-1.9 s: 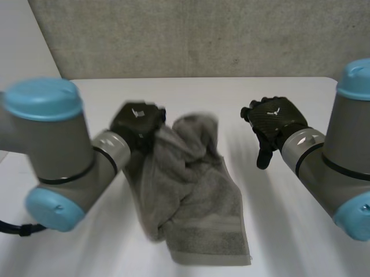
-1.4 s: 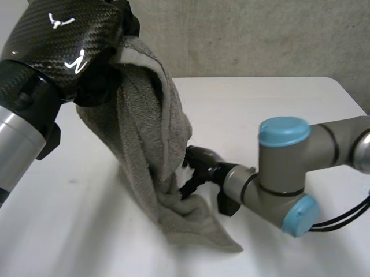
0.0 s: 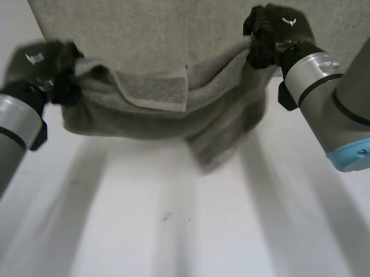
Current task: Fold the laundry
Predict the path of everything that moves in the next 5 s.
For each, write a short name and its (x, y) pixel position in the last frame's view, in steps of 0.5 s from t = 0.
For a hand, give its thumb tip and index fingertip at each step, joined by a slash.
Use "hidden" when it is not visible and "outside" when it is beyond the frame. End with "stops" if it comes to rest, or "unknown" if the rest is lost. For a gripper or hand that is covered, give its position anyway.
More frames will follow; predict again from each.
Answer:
gray towel: (172, 105) (176, 138) (180, 170) (182, 165) (183, 163) (188, 177) (169, 53) (192, 116) (198, 144) (199, 138) (182, 127)
left robot hand: (77, 93)/(80, 60) (113, 134)/(118, 83) (148, 174)/(156, 107) (150, 163)/(156, 121) (145, 157)/(148, 139) (136, 186)/(140, 171) outside (110, 147)/(116, 134) (104, 158)/(109, 144) (117, 103)/(129, 86) (122, 66)/(136, 49)
right robot hand: (252, 60)/(247, 33) (238, 108)/(228, 81) (223, 155)/(209, 129) (227, 149)/(212, 124) (228, 149)/(213, 126) (227, 157)/(212, 135) outside (232, 157)/(222, 141) (257, 176)/(243, 140) (251, 202)/(240, 158) (256, 184)/(254, 156)

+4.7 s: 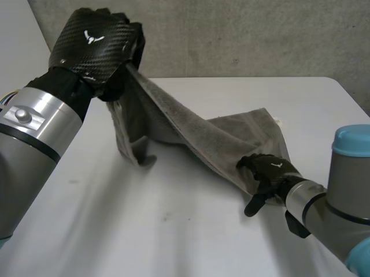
gray towel: (199, 136) (181, 129) (195, 151) (192, 122) (179, 63) (191, 133) (194, 137) (199, 170) (195, 172) (195, 169) (195, 167)
left robot hand: (123, 81)/(136, 62) (116, 74)/(130, 59) (94, 124)/(104, 110) (97, 89)/(104, 77) (78, 65)/(83, 51) (89, 144)/(95, 128) (88, 148)/(94, 135) (60, 203)/(75, 181) (93, 161)/(103, 146) (94, 144)/(111, 114) (94, 140)/(110, 92)
right robot hand: (249, 212)/(239, 166) (274, 167)/(270, 145) (325, 131)/(310, 109) (295, 89)/(287, 75) (286, 69)/(277, 48) (281, 173)/(269, 143) (296, 167)/(294, 156) (355, 184)/(339, 170) (307, 143)/(298, 130) (299, 119)/(290, 86) (306, 128)/(295, 84)

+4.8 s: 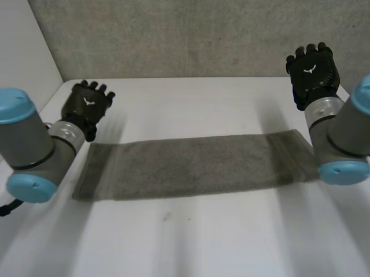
gray towel: (195, 167) (195, 167) (209, 168) (242, 173) (207, 179) (193, 182) (193, 182) (193, 182) (175, 184) (172, 186) (172, 187)
left robot hand: (91, 138)/(112, 95) (98, 142)/(108, 88) (102, 146)/(106, 86) (104, 149)/(109, 89) (104, 148)/(108, 89) (111, 156)/(118, 97) (136, 177)/(149, 118) (136, 177)/(148, 118) (121, 163)/(127, 101) (132, 184)/(134, 127) (145, 207)/(145, 156)
right robot hand: (301, 107)/(290, 59) (314, 159)/(302, 122) (322, 190)/(309, 159) outside (131, 222)/(110, 205) (183, 181)/(158, 140) (267, 199)/(257, 173) (253, 199)/(247, 175) (165, 203)/(148, 180) (172, 204)/(154, 171) (197, 203)/(180, 160)

